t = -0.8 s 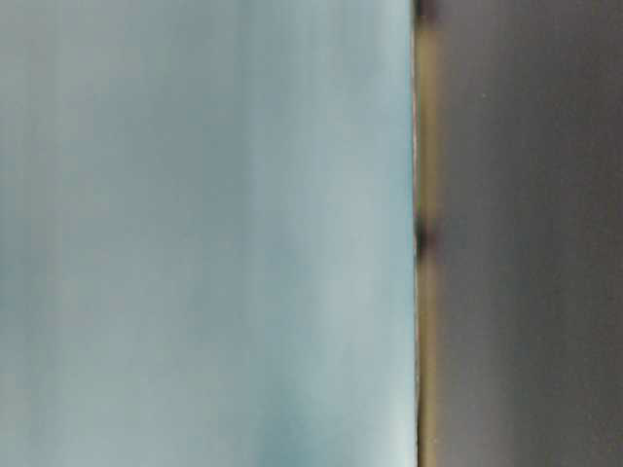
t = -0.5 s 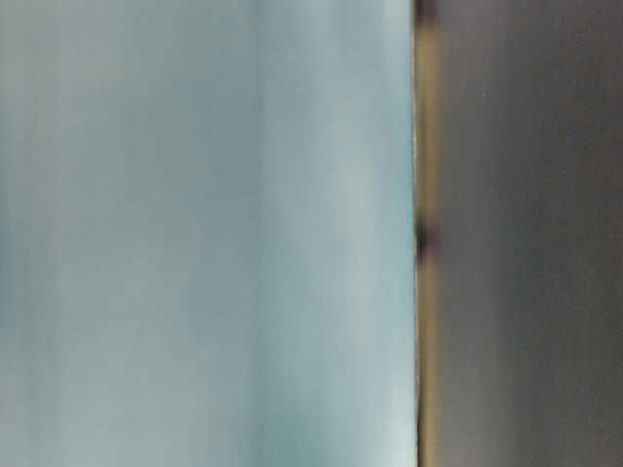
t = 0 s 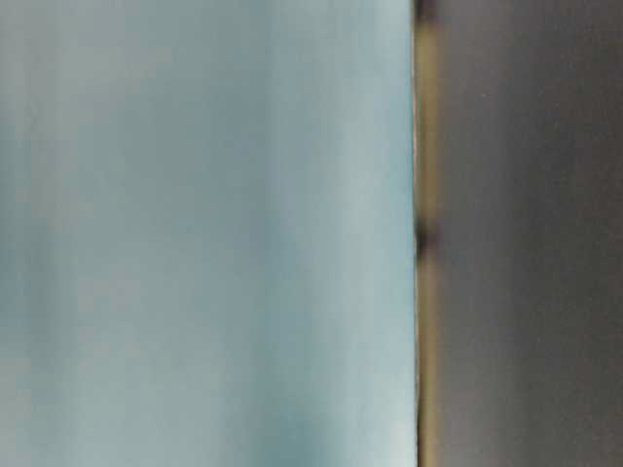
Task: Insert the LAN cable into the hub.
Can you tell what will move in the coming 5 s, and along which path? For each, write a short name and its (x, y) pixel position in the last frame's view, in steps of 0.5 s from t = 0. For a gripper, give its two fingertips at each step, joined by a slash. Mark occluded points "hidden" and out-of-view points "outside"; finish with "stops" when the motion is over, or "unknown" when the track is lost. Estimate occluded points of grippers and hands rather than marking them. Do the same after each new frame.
blue LAN cable: hidden hidden hidden hidden hidden hidden hidden hidden hidden (619, 145) (616, 161)
left gripper: outside outside outside (618, 401)/(621, 449) (621, 389)/(621, 438) (621, 386)/(621, 432) (621, 368)/(621, 406) (621, 370)/(621, 409) (619, 363)/(621, 396) (616, 354)/(621, 382) (611, 338)/(621, 360)
right gripper: outside outside outside outside outside (576, 87)/(621, 60) (619, 139)/(621, 85) (621, 130)/(621, 78) (621, 124)/(621, 93) (620, 122)/(621, 109) (618, 140)/(621, 129)

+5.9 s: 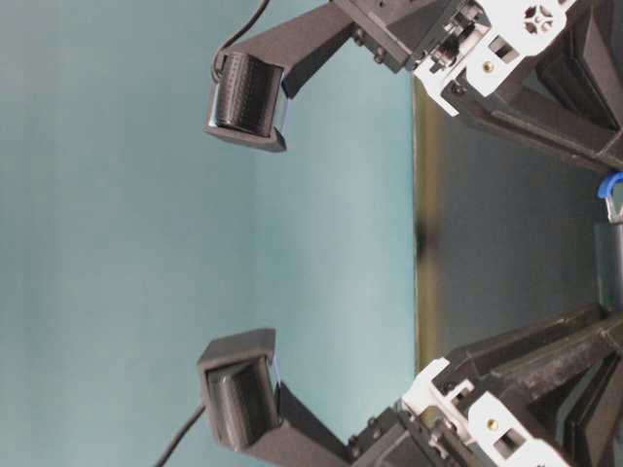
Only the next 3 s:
blue LAN cable: (612, 191) (619, 194) (616, 201) (616, 198) (617, 200) (618, 206) (616, 209)
left gripper: (602, 309)/(621, 321) (609, 304)/(621, 317) (608, 307)/(621, 320) (598, 298)/(621, 307) (589, 290)/(620, 296) (595, 294)/(621, 301) (596, 297)/(621, 305)
right gripper: (614, 172)/(621, 165) (619, 176)/(621, 169) (616, 185)/(621, 178) (614, 184)/(621, 177) (616, 186)/(621, 180) (618, 193)/(621, 186) (616, 197)/(621, 190)

